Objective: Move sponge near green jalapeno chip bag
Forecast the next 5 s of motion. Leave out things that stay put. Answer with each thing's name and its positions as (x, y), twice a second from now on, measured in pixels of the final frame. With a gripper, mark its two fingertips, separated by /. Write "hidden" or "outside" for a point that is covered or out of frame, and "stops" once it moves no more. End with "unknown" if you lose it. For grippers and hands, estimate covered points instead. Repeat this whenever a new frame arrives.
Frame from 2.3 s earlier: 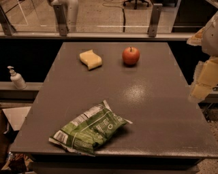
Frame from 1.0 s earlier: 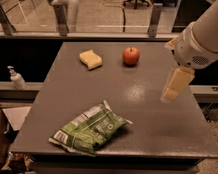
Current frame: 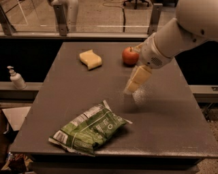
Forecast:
robot gripper: (127, 92)/(133, 50) (119, 90)/(125, 50) (118, 91)/(125, 50) (110, 86)/(120, 48) (103, 81)/(116, 45) (95, 78)/(110, 45) (88, 75)/(105, 46) (84, 74)/(101, 48) (82, 71)/(97, 51) (86, 67)/(94, 55) (90, 64)/(96, 54)

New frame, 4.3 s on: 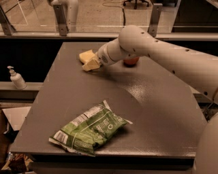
yellow sponge: (90, 60) (92, 58) (96, 58) (103, 59) (113, 65) (121, 70) (126, 74) (131, 77) (134, 88) (128, 100) (124, 107)
robot gripper: (84, 68)/(93, 56) (88, 65)/(95, 54) (94, 64)/(100, 54) (101, 66)/(107, 55) (113, 73)/(118, 60) (121, 78)/(126, 64) (127, 82)/(130, 67) (132, 86)/(135, 71) (137, 97)/(137, 81) (132, 110)/(129, 92) (128, 117)/(125, 98)

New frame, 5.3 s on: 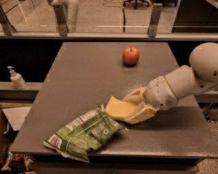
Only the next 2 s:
robot gripper: (126, 120)/(123, 101) (126, 122)/(122, 101) (125, 124)/(121, 101) (133, 131)/(123, 91) (141, 128)/(129, 81)

